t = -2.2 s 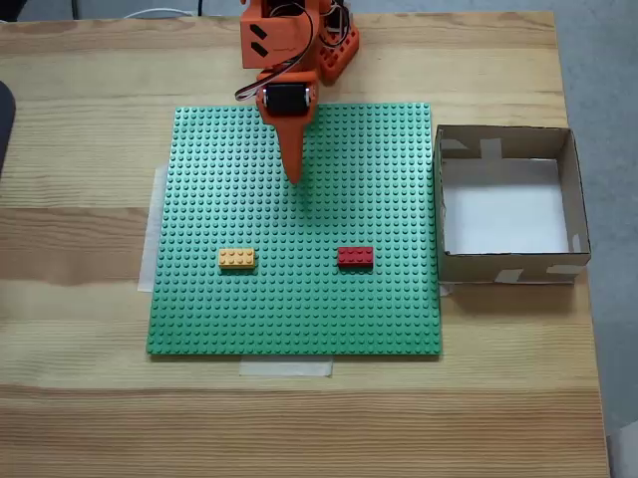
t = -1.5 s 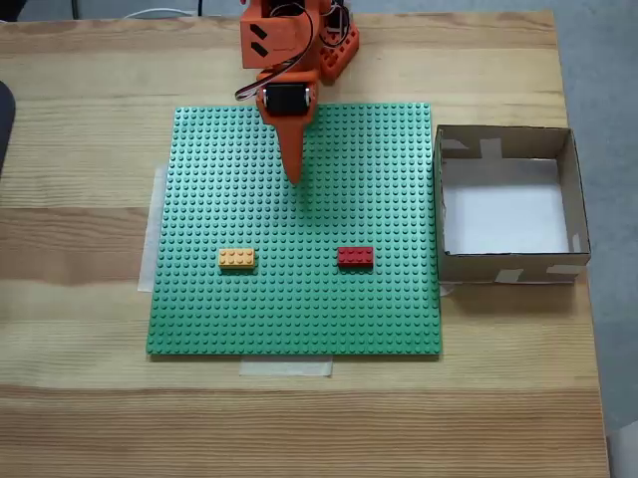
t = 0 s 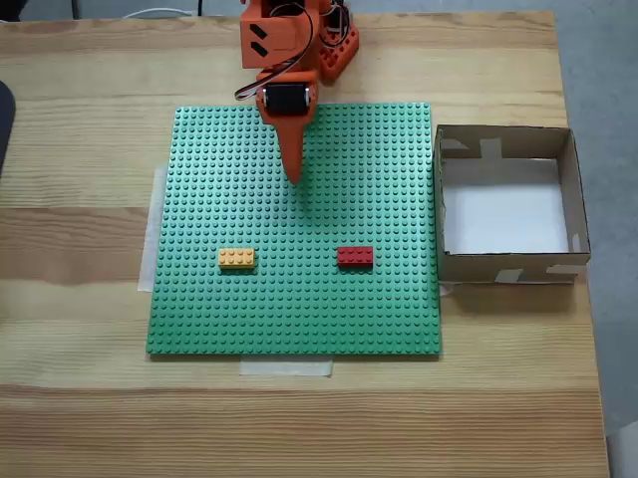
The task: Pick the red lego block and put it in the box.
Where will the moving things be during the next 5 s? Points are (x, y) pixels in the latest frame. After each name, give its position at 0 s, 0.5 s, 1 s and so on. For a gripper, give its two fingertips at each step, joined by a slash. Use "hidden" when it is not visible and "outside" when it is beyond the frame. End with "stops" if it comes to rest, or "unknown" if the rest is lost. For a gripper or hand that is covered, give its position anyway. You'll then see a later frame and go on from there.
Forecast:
orange gripper: (294, 183)/(294, 179) (294, 183)/(294, 179) (294, 183)/(294, 179) (295, 182)/(295, 178) (296, 172)/(296, 168) (290, 151)/(290, 148) (303, 148)/(303, 144) (325, 161)/(324, 157) (344, 180)/(343, 176) (363, 199)/(361, 194) (364, 220)/(362, 215)

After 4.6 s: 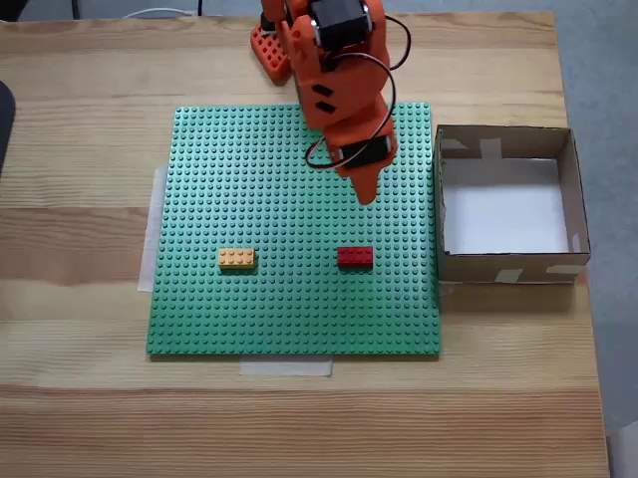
orange gripper: (367, 203)/(365, 198) (363, 224)/(361, 219) (364, 242)/(362, 236) (365, 250)/(363, 244) (367, 250)/(365, 244) (365, 250)/(363, 243) (346, 261)/(343, 247) (336, 267)/(333, 239) (335, 269)/(332, 241) (333, 272)/(330, 244) (330, 277)/(328, 246)

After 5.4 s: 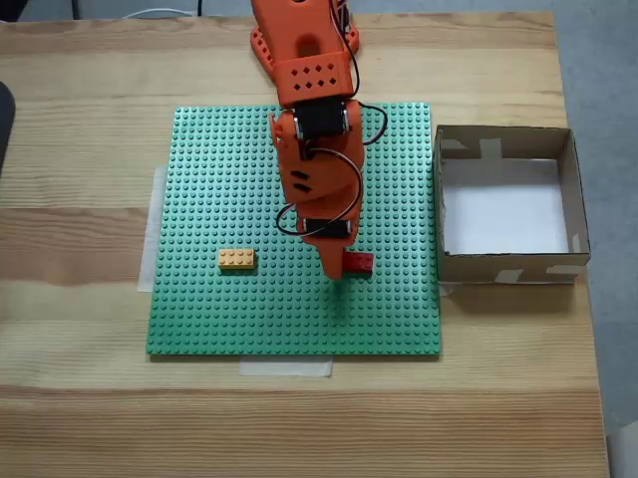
red lego block: (355, 262) (355, 253) (355, 253) (364, 246) (417, 211) (497, 167) (513, 194) (514, 205) stops
orange gripper: (335, 279)/(332, 247) (346, 272)/(344, 245) (347, 265)/(345, 246) (356, 260)/(353, 239) (414, 225)/(406, 205) (499, 179)/(487, 162) (520, 206)/(505, 188) (529, 218)/(505, 198) (540, 222)/(505, 200) (493, 193)/(458, 173) (360, 162)/(347, 153)

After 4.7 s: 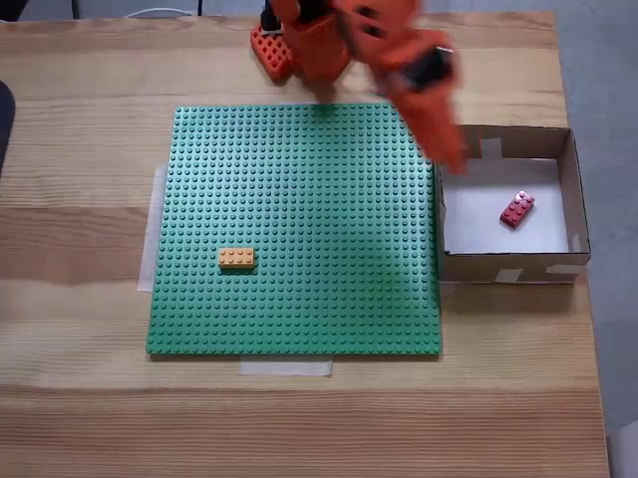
orange gripper: (460, 172)/(427, 155) (294, 154)/(294, 151) (294, 170)/(294, 167) (294, 186)/(294, 182) (289, 187)/(289, 183) stops

